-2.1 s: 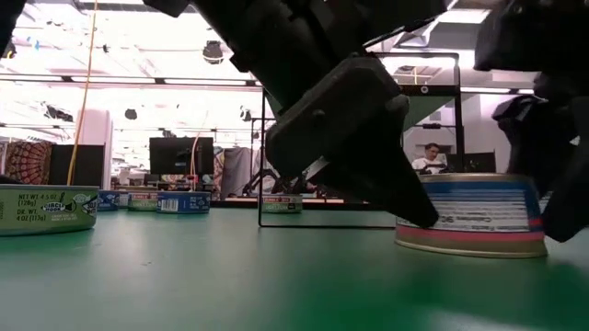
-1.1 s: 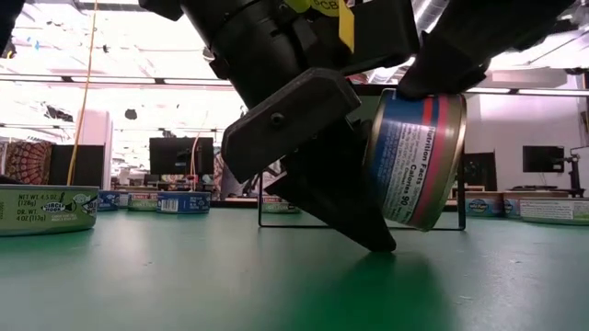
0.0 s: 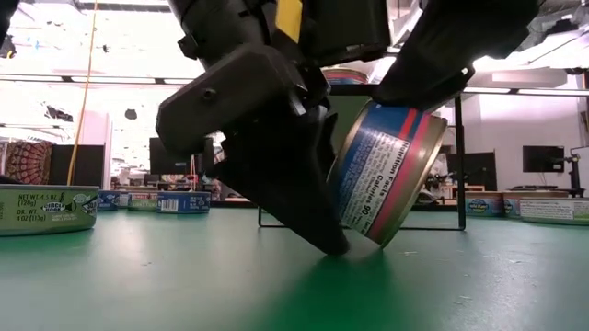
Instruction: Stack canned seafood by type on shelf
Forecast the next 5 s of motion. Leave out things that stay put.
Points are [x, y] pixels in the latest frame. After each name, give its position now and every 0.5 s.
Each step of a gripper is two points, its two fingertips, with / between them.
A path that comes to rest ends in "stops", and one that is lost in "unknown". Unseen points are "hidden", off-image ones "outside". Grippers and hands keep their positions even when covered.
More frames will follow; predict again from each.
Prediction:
blue can with pink stripes: [387, 172] [370, 174] [344, 180] [344, 180] [340, 180] [335, 180] [328, 181] [322, 181] [319, 181] stops
robot's left gripper: [334, 211]/[320, 251] [316, 174]/[300, 193] [303, 190]/[288, 218] [273, 150]/[250, 169] [285, 114]/[279, 149] [334, 99]/[334, 115] [291, 110]/[264, 137] [287, 108]/[254, 135] [261, 111]/[228, 135] [317, 79]/[289, 51] [357, 99]/[331, 79]
robot's right gripper: [372, 120]/[373, 135] [371, 124]/[372, 137] [341, 97]/[346, 119] [359, 38]/[357, 74] [392, 167]/[399, 168] [347, 165]/[360, 157] [392, 97]/[395, 109] [348, 72]/[358, 95] [350, 79]/[359, 99] [454, 130]/[436, 138] [519, 127]/[483, 135]

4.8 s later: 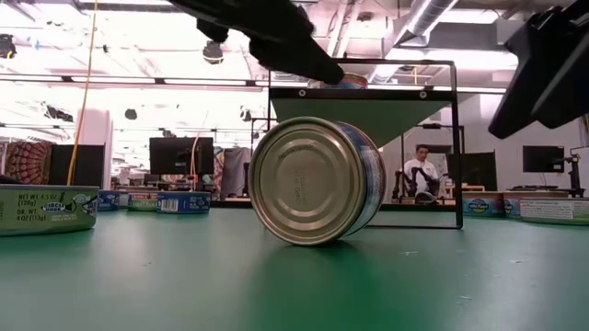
blue can with pink stripes: [318, 181] [318, 181] [333, 110] [348, 39] [358, 4] [352, 36] [345, 65] [342, 61] [340, 50] [339, 39] [335, 26]
robot's left gripper: [339, 76]/[308, 39] [357, 119]/[322, 120] [337, 147]/[309, 157] [334, 103]/[308, 108] outside [348, 10]/[345, 24] [346, 47]/[340, 62] [348, 31]/[344, 49] [343, 5]/[335, 25] [338, 9]/[334, 34] [329, 4]/[330, 33]
robot's right gripper: [527, 123]/[487, 135] [525, 128]/[489, 136] [527, 116]/[490, 128] [526, 119]/[490, 129] [496, 98]/[476, 106] [486, 93]/[471, 102] [471, 97]/[461, 102] [464, 100]/[457, 105] stops

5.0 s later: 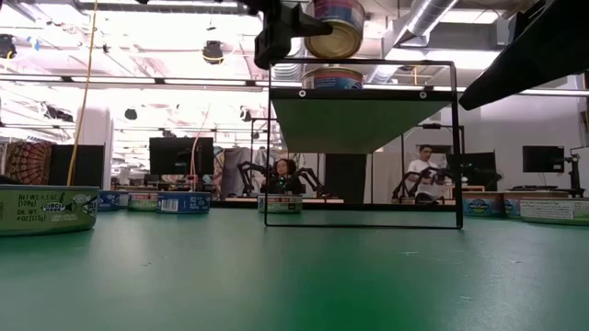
blue can with pink stripes: [335, 26] [318, 9] [323, 33] [330, 38] [327, 51] [325, 46] [324, 46] [272, 102] [206, 173] [157, 185] [112, 184]
robot's left gripper: [329, 4]/[330, 33] outside/[312, 1] [313, 15]/[307, 40] [326, 17]/[317, 46] [326, 23]/[314, 60] [324, 17]/[310, 49] [326, 23]/[311, 48] [334, 23]/[321, 46] [343, 24]/[331, 47] [248, 23]/[236, 18] [151, 104]/[136, 107]
robot's right gripper: [463, 101]/[457, 106] [460, 102]/[455, 107] [437, 104]/[439, 110] [439, 105]/[440, 110] [439, 105]/[440, 109] [439, 104]/[440, 109] [436, 102]/[437, 108] [433, 103]/[435, 108] [433, 103]/[435, 108] [444, 100]/[442, 108] [438, 98]/[438, 108]

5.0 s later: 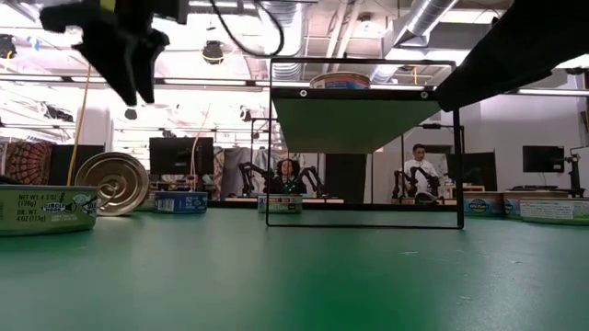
blue can with pink stripes: [112, 184] [118, 183] [123, 181] [129, 180] [222, 51] [295, 26] [335, 36] [337, 50] [341, 53] [343, 55] [343, 58]
robot's left gripper: [151, 104]/[136, 107] [134, 141]/[129, 140] [123, 169]/[116, 163] [136, 168]/[131, 163] [215, 53]/[212, 27] [294, 24]/outside [322, 46]/[323, 17] [322, 62]/[325, 36] [326, 58]/[330, 30] [327, 66]/[331, 30] [317, 75]/[318, 38]
robot's right gripper: [438, 98]/[438, 108] [446, 80]/[442, 97] [443, 76]/[439, 94] [443, 76]/[439, 95] [443, 76]/[439, 95] [457, 82]/[445, 101] [468, 78]/[452, 98] [458, 80]/[446, 99] stops

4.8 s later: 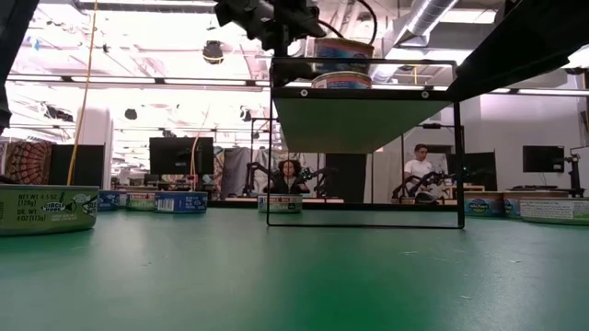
green tuna can: [37, 210] [37, 210] [37, 210] [37, 210] [61, 213] [110, 216] [155, 208] [199, 194] [242, 180] [253, 176] [258, 87]
robot's left gripper: [317, 74]/[320, 36] [316, 48]/[316, 26] [215, 52]/[198, 28] [69, 133]/[14, 115] [69, 201]/outside [233, 77]/[205, 77] [137, 168]/[108, 164] [128, 155]/[91, 142] [121, 153]/[77, 130] [161, 129]/[125, 101] [163, 127]/[124, 100]
robot's right gripper: [458, 80]/[446, 99] [471, 74]/[456, 94] [467, 53]/[455, 80] [300, 46]/[310, 90] [290, 32]/[302, 80] [317, 45]/[322, 92] [188, 128]/[228, 146] [192, 178]/[230, 176] [239, 230]/[267, 212] [223, 210]/[257, 200] [250, 147]/[264, 149]

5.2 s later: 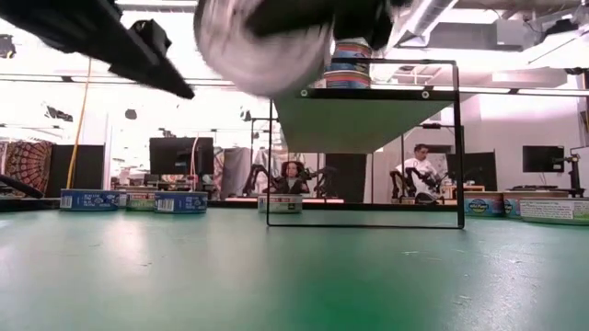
robot's left gripper: [196, 93]/[165, 73] [225, 58]/[215, 61] [255, 61]/[252, 75] [276, 21]/[278, 17] [268, 8]/[271, 2] [272, 16]/[278, 10] [271, 19]/[278, 12] [272, 23]/[277, 16] [267, 37]/[271, 33] [240, 81]/[242, 78] [234, 125]/[238, 128]
robot's right gripper: [260, 37]/[272, 56] outside [332, 37]/[339, 49] [343, 68]/[347, 79] [341, 68]/[344, 80] [338, 76]/[340, 89] [335, 84]/[337, 96] [335, 86]/[340, 106] [338, 87]/[346, 106] [359, 46]/[367, 63] outside/[376, 2]

